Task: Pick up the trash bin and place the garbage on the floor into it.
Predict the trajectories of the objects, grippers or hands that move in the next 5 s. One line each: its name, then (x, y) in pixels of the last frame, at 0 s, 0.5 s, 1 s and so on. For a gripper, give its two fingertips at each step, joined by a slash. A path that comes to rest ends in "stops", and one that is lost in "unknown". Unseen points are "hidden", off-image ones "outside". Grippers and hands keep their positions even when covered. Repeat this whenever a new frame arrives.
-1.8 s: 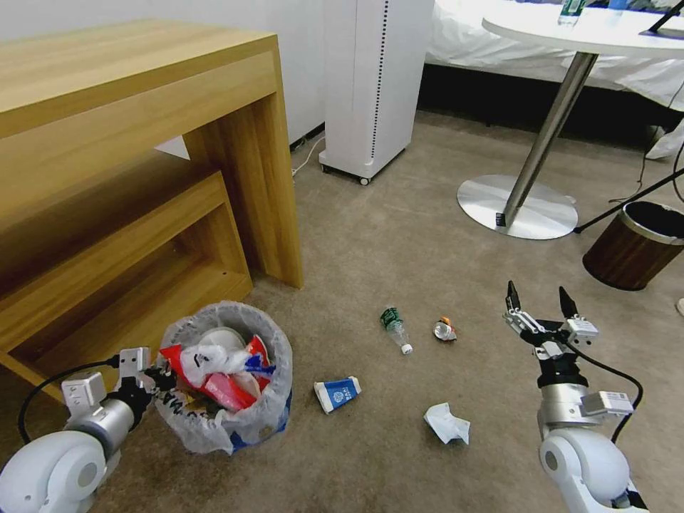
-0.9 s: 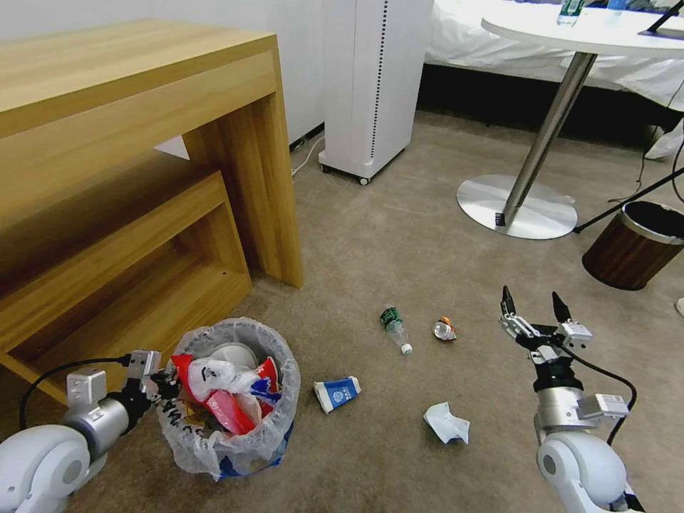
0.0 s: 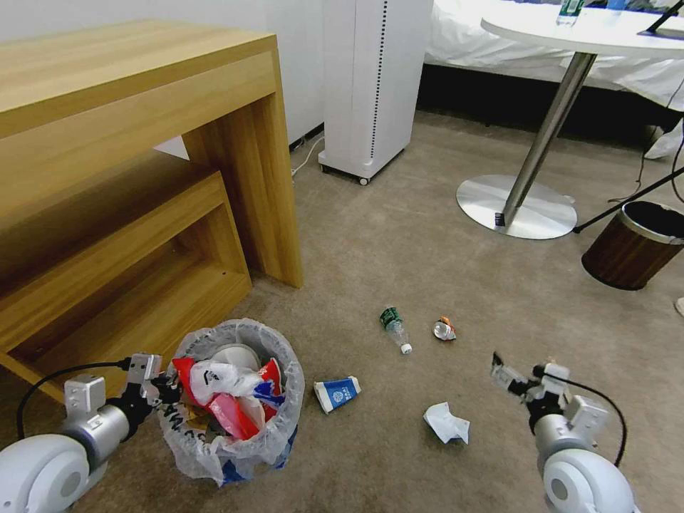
crumpled white tissue: (447, 423) (447, 423) (447, 423) (447, 423) (445, 423) (446, 419) (421, 369) (354, 298) (272, 285) (234, 318) (230, 332)
robot's right gripper: (547, 349)/(502, 335) (501, 403)/(458, 396) (475, 416)/(436, 417) (463, 420)/(426, 427) (460, 422)/(429, 429) (453, 425)/(441, 428) (428, 387)/(428, 387) (349, 295)/(349, 295) (258, 290)/(258, 291) (219, 335)/(219, 335) (231, 344)/(230, 345)

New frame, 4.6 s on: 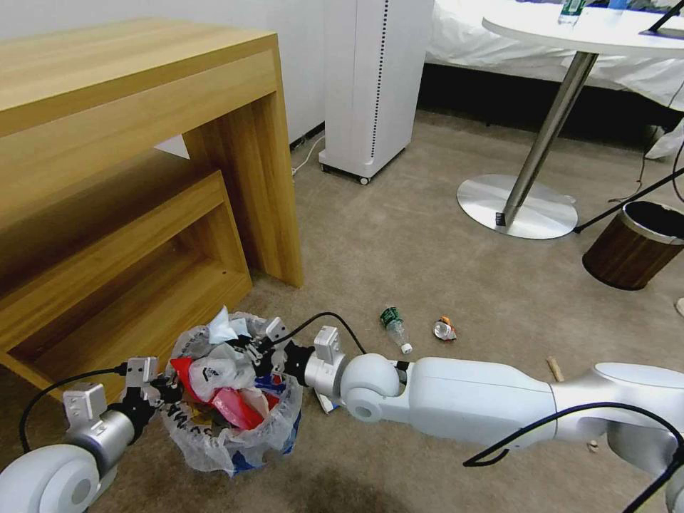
crumpled white tissue: (228, 328) (231, 333) (233, 343) (250, 353) (255, 352) (259, 351) (262, 352) (263, 353) (261, 351) stops
robot's right gripper: (226, 339)/(226, 339) (234, 341)/(228, 347) (243, 335)/(218, 362) (252, 319)/(215, 356) (286, 273)/(247, 298) (411, 277)/(373, 287) (431, 316)/(399, 335) (410, 324)/(391, 352) (366, 332)/(357, 360) (358, 351)/(352, 376) (339, 369)/(335, 389)

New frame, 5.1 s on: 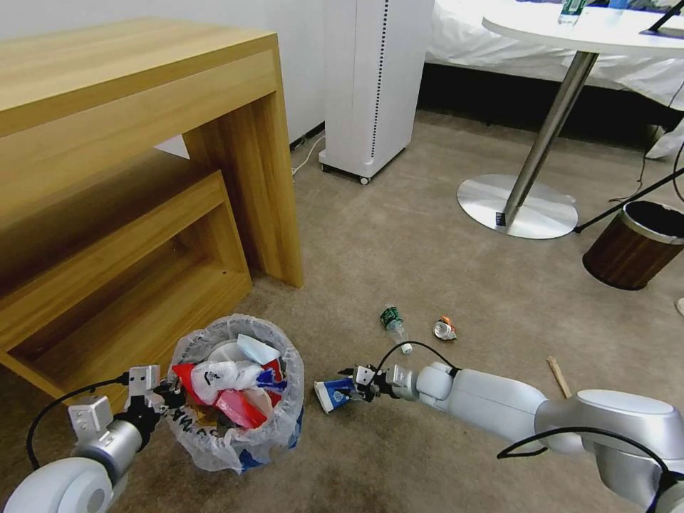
blue and white paper cup: (337, 393) (340, 393) (343, 358) (305, 324) (219, 328) (233, 356) (251, 357) stops
robot's right gripper: (338, 374)/(335, 390) (342, 386)/(341, 390) (355, 371)/(355, 371) (321, 289)/(321, 289) (230, 321)/(230, 321) (243, 349)/(243, 350) (259, 350)/(259, 350) (262, 346)/(256, 353) (259, 336)/(234, 368) (242, 318)/(209, 367) (322, 195)/(282, 223)

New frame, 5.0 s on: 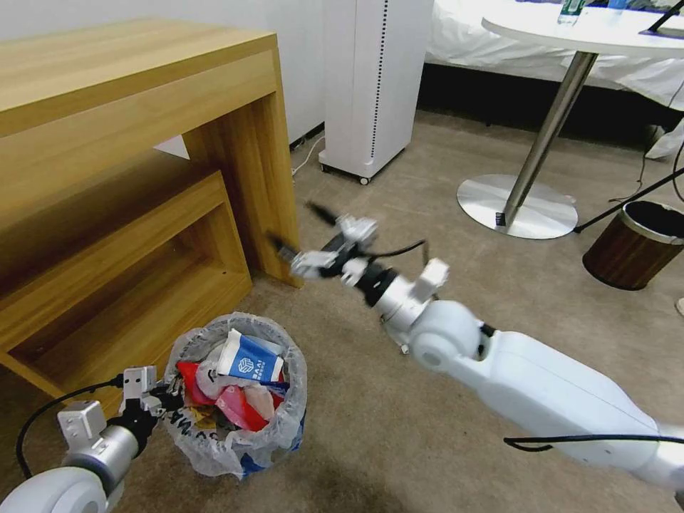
blue and white paper cup: (250, 359) (250, 375) (253, 372) (255, 371) stops
crushed orange can: hidden (445, 329) (445, 329) (445, 329) (445, 329) (445, 329) (445, 329) (445, 329) (445, 329) (445, 338) (442, 343)
robot's right gripper: (322, 195)/(282, 223) (476, 169)/(432, 180) (582, 204)/(525, 203) (606, 250)/(548, 242) (585, 278)/(531, 266) (560, 291)/(510, 280) (554, 293)/(504, 284) (554, 292)/(504, 284) (559, 297)/(508, 288) stops

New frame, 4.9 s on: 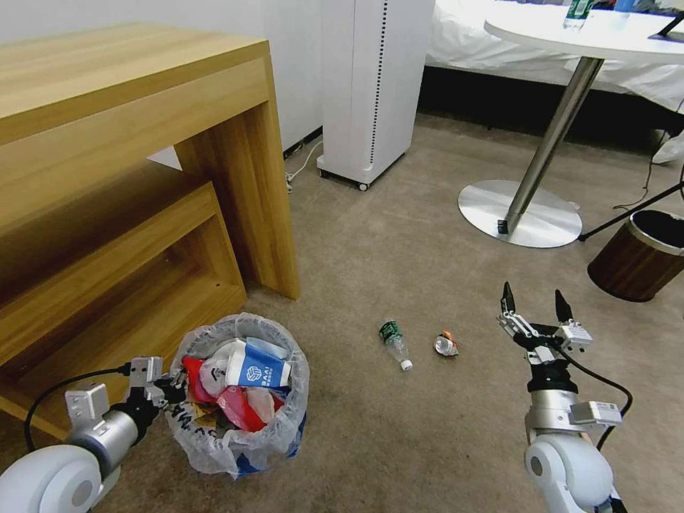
crushed orange can: (446, 344) (430, 339) (401, 332) (399, 332) (399, 339) (402, 351) (404, 364) (406, 376) stops
robot's right gripper: (560, 294)/(509, 285) (559, 295)/(508, 286) (559, 295)/(508, 287) (556, 298)/(505, 291) (559, 300)/(508, 292) (558, 299)/(507, 292) (557, 299)/(506, 292) (546, 303)/(497, 295) (527, 329)/(484, 321) (499, 341)/(459, 335) (472, 351)/(436, 354)

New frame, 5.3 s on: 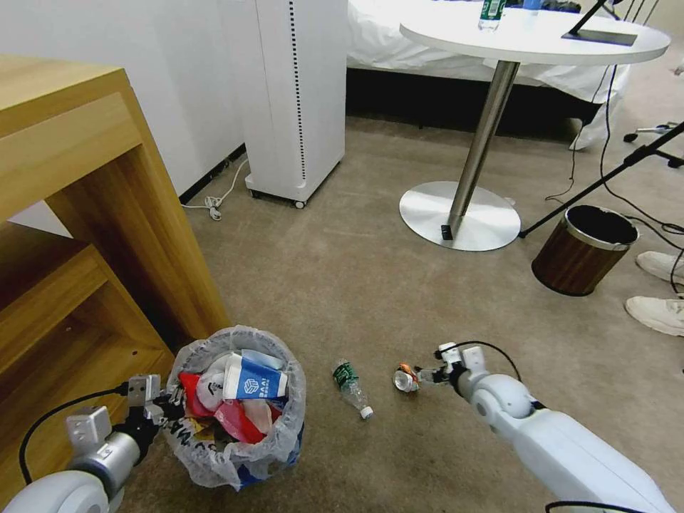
crushed orange can: (406, 378) (406, 378) (406, 378) (410, 375) (357, 339) (304, 304) (252, 320) (230, 379) (244, 389) (247, 403) (250, 417)
robot's right gripper: (444, 357)/(412, 367) (425, 369)/(395, 386) (425, 371)/(397, 387) (419, 373)/(405, 382) (410, 366)/(404, 369) (361, 273)/(354, 279) (249, 310)/(242, 319) (245, 381)/(238, 389) (253, 376)/(240, 390) (260, 357)/(226, 394) (334, 288)/(295, 309)

